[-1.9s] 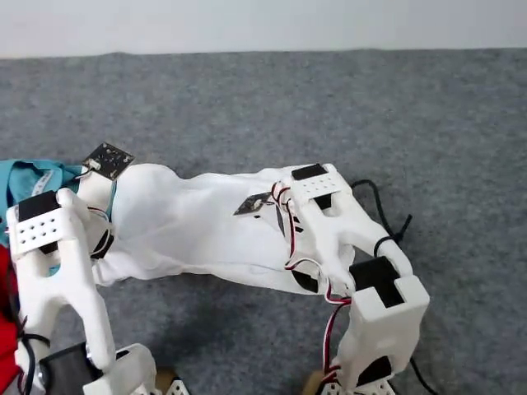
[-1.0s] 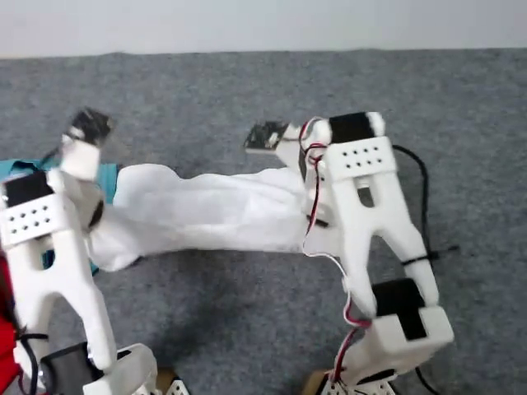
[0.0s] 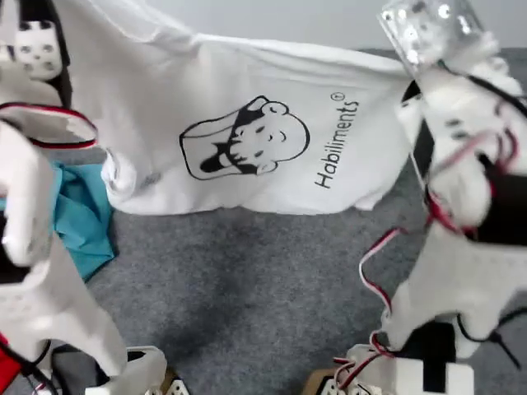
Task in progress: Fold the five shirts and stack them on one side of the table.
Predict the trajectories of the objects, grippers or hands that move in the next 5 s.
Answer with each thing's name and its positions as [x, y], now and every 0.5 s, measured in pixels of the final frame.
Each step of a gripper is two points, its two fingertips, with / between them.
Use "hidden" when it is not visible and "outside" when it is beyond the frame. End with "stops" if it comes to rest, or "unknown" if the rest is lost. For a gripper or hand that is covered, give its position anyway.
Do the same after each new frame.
white printed T-shirt: [224, 118] [234, 145] [232, 219] [278, 243] [324, 267] [329, 271] [333, 273] stops
left gripper: [40, 2]/[31, 2] [2, 12]/[0, 16] [2, 63]/[0, 69] [11, 50]/[1, 52] [20, 38]/[2, 35] [171, 106]/[150, 94] [302, 169]/[280, 149] [345, 203]/[325, 186] [340, 220]/[320, 206] [342, 220]/[323, 205] [345, 219]/[326, 204]
right gripper: [415, 77]/[423, 74] [515, 123]/[524, 120] [484, 171]/[492, 168] [469, 170]/[478, 166] [455, 168]/[463, 165] [458, 221]/[466, 219] [461, 263]/[468, 263] stops

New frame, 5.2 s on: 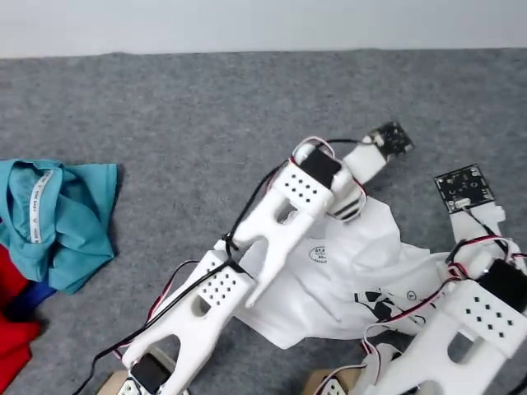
white printed T-shirt: [333, 273] [333, 274] [332, 270] [321, 268] [315, 263] [311, 258] stops
left gripper: [346, 219]/[328, 204] [331, 225]/[326, 221] [305, 207]/[300, 203] [236, 211]/[231, 207] [227, 199]/[218, 193] [233, 184]/[209, 174] [237, 207]/[207, 190] [232, 234]/[207, 217] [226, 245]/[206, 233] [222, 249]/[209, 242] [221, 232]/[214, 229]
right gripper: [458, 262]/[464, 262] [458, 262]/[464, 262] [456, 244]/[463, 242] [430, 212]/[436, 209] [425, 198]/[432, 195] [423, 197]/[430, 194] [422, 203]/[429, 201] [421, 207]/[428, 205] stops

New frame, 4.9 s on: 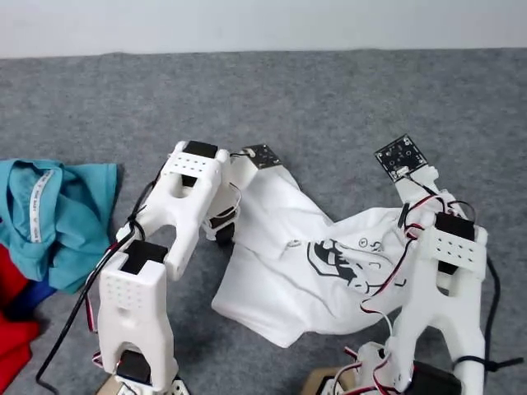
white printed T-shirt: [313, 260] [313, 255] [272, 208] [234, 169] [230, 199] [225, 229] [235, 248] [247, 233] [252, 202] [253, 203] [252, 219]
left gripper: [222, 244]/[216, 241] [216, 199]/[210, 196] [164, 116]/[158, 115] [112, 45]/[105, 45] [74, 58]/[67, 59] [36, 71]/[29, 74] [85, 91]/[79, 92] [135, 75]/[129, 76] [148, 43]/[141, 45] [153, 70]/[147, 70] [153, 137]/[147, 135]
right gripper: [418, 214]/[425, 212] [428, 200]/[434, 198] [432, 168]/[440, 165] [436, 141]/[444, 138] [431, 162]/[438, 159] [426, 183]/[432, 180] [394, 186]/[400, 183] [376, 139]/[383, 136] [380, 86]/[388, 84] [380, 94]/[386, 93] [375, 146]/[382, 145]

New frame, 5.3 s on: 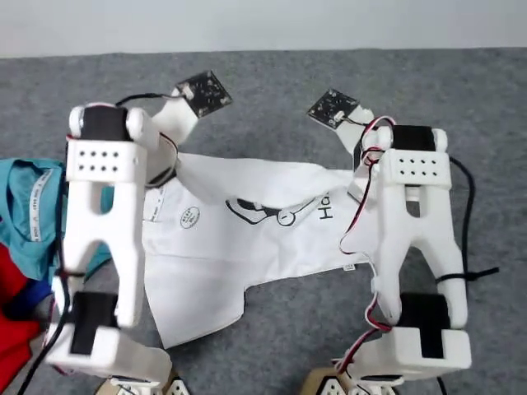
white printed T-shirt: [251, 230] [249, 238] [249, 242] stops
left gripper: [153, 181]/[147, 178] [152, 262]/[145, 258] [152, 303]/[146, 300] [158, 319]/[146, 313] [164, 319]/[144, 310] [169, 314]/[142, 300] [159, 300]/[133, 287] [147, 283]/[123, 274] [163, 257]/[141, 249] [185, 234]/[164, 227] [188, 227]/[171, 222]
right gripper: [372, 181]/[379, 179] [372, 201]/[379, 199] [374, 213]/[381, 212] [374, 229]/[385, 224] [375, 235]/[391, 227] [380, 231]/[399, 222] [368, 218]/[388, 210] [352, 202]/[373, 198] [345, 192]/[366, 189] [342, 192]/[364, 189] [341, 197]/[358, 194]

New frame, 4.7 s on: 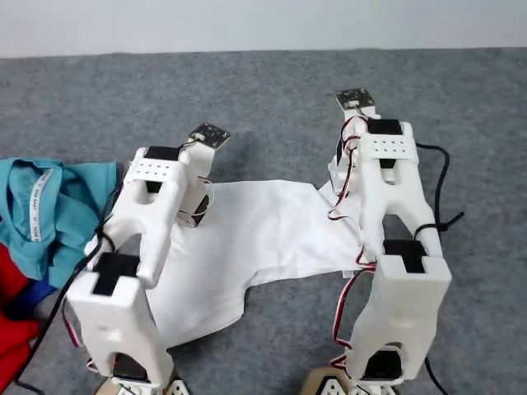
white printed T-shirt: [249, 244] [249, 244] [252, 241] [255, 238] [256, 237] [256, 237] [255, 234] stops
left gripper: [189, 227]/[170, 222] [188, 227]/[171, 222] [191, 226]/[175, 221] [194, 224]/[179, 219] [181, 207]/[162, 203] [173, 208]/[155, 204] [175, 195]/[161, 193] [129, 190]/[115, 189] [71, 189]/[54, 189] [57, 194]/[42, 195] [46, 198]/[33, 199]
right gripper: [341, 194]/[362, 191] [341, 199]/[356, 196] [357, 189]/[371, 188] [372, 180]/[386, 179] [368, 172]/[386, 174] [359, 187]/[379, 189] [360, 190]/[380, 191] [342, 189]/[361, 187] [318, 189]/[336, 181] [258, 249]/[274, 235] [211, 297]/[224, 279]

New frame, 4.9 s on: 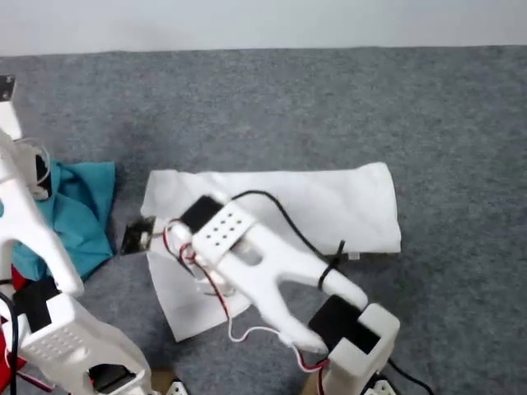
white printed T-shirt: [254, 233] [254, 234] [254, 235] [254, 236] [254, 237] [253, 238] [253, 239] [253, 240] [253, 240] [259, 232] [264, 225]
left gripper: [46, 197]/[33, 199] [46, 198]/[33, 200] [46, 199]/[33, 200] [46, 199]/[33, 201] [46, 199]/[33, 201] [36, 203]/[24, 205] [20, 209]/[9, 213] [10, 212]/[0, 217] stops
right gripper: [211, 296]/[224, 278] [210, 301]/[223, 282] [210, 306]/[222, 285] [208, 312]/[219, 290] [201, 323]/[213, 302] [196, 328]/[208, 310] [194, 330]/[204, 316] [195, 327]/[202, 317] [201, 316]/[204, 311] [198, 279]/[203, 272] [196, 249]/[203, 240]

